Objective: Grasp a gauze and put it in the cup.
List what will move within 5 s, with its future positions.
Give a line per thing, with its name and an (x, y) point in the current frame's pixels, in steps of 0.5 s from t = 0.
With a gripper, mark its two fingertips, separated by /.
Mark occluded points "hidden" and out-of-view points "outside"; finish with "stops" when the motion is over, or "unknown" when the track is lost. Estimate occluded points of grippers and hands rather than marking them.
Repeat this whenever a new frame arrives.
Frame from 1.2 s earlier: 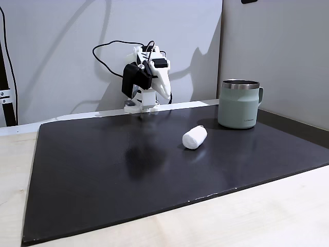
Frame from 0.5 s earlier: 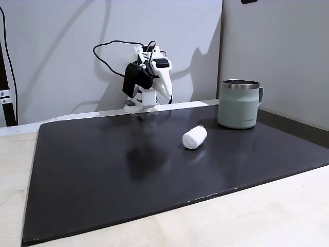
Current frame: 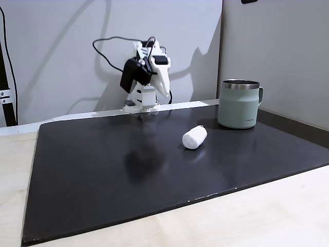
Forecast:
white gauze roll: (195, 137) (195, 137) (195, 137) (195, 137) (195, 137) (195, 137) (193, 122) (189, 96) (205, 84) (222, 72) (231, 65)
white robot gripper: (166, 96)/(168, 97) (168, 99)/(177, 101) (170, 103)/(187, 105) (172, 107)/(196, 109) (180, 131)/(202, 134) (188, 140)/(208, 143) (187, 125)/(205, 128) (182, 100)/(198, 103) (200, 90)/(214, 91) (217, 80)/(230, 79) (228, 75)/(240, 72)

